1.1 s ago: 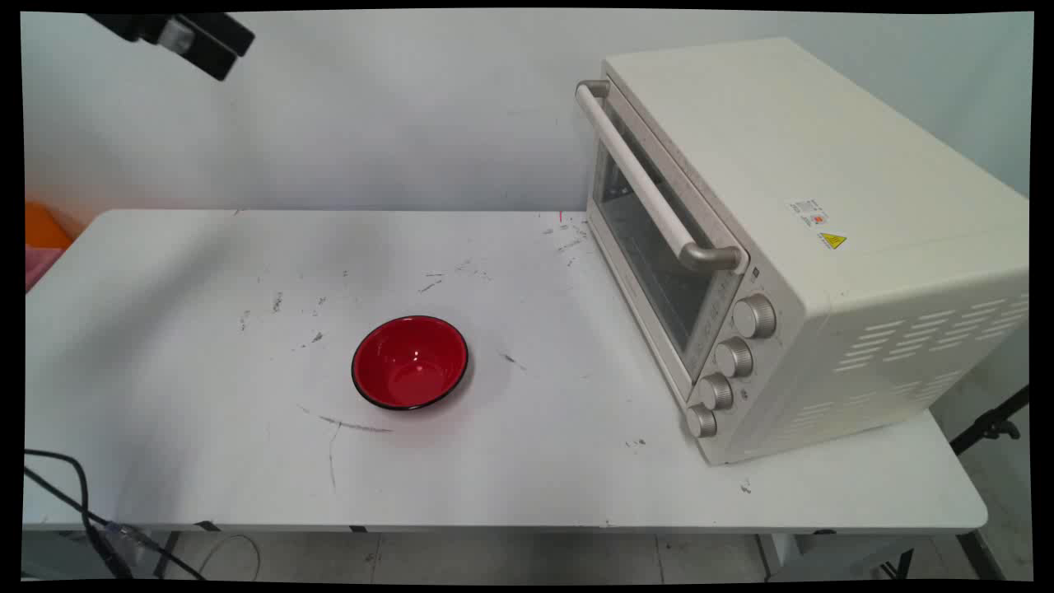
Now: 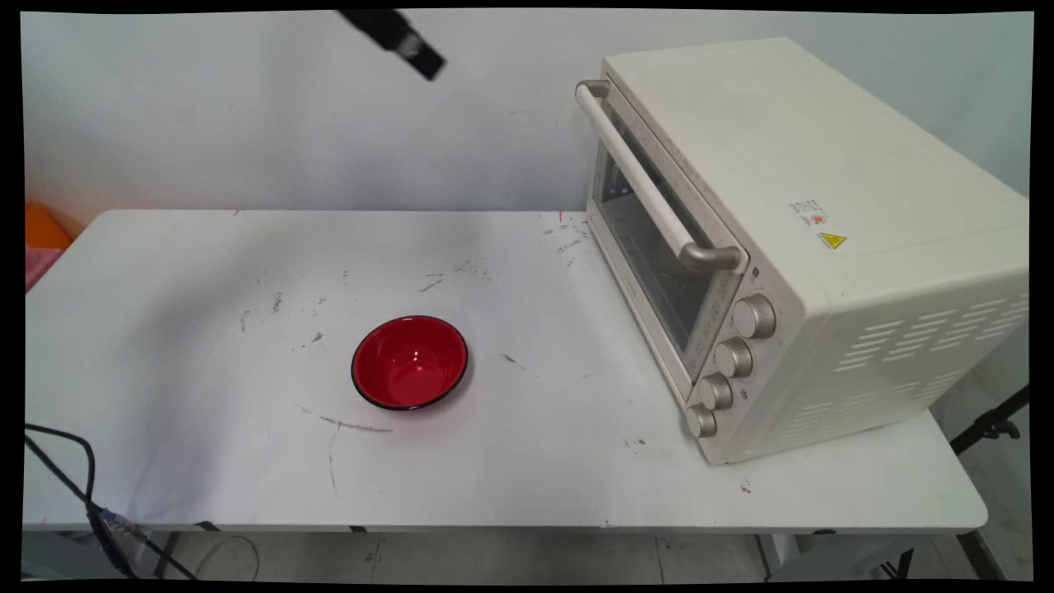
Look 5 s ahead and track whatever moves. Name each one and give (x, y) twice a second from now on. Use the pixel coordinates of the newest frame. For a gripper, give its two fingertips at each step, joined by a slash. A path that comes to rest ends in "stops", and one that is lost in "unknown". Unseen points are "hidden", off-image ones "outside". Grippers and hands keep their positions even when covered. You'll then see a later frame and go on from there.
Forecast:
toaster oven door with handle: (654, 234) (654, 234) (654, 234) (654, 234) (654, 234) (654, 234) (650, 236) (645, 238) (637, 242) (620, 247) (602, 253)
black robot gripper: (430, 77)/(441, 64) (530, 80)/(543, 69) (593, 99)/(604, 91) (620, 126)/(630, 119) (641, 145)/(651, 139) (649, 158)/(658, 151) (642, 167)/(651, 161) (630, 176)/(638, 170) (613, 187)/(621, 180) (582, 201)/(592, 194) (553, 219)/(562, 211)

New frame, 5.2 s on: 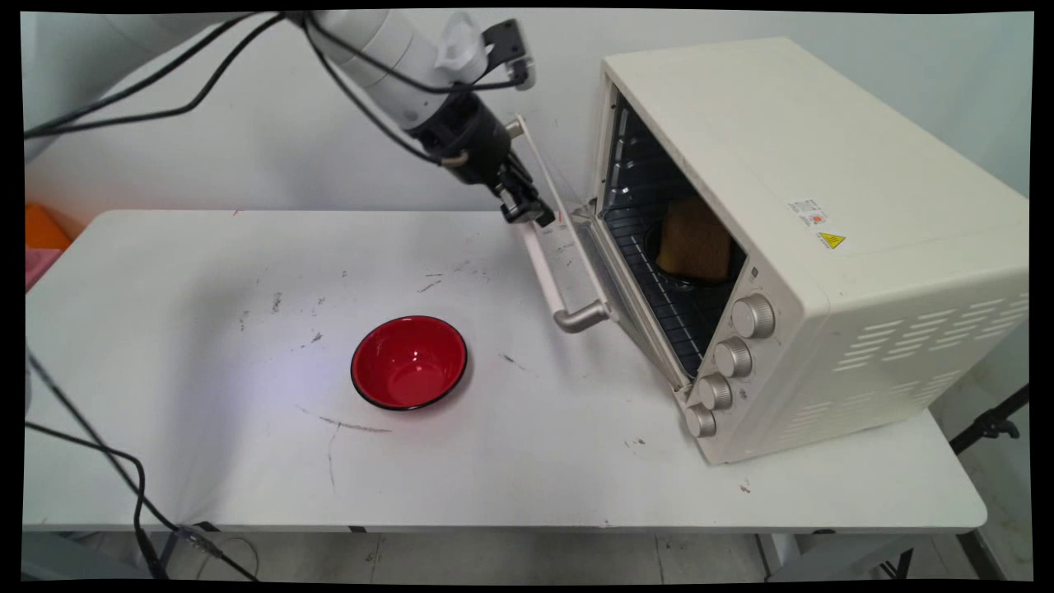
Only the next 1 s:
toaster oven door with handle: (595, 255) (582, 264) (571, 273)
black robot gripper: (542, 226)/(550, 217) (524, 240)/(532, 232) (511, 260)/(517, 250)

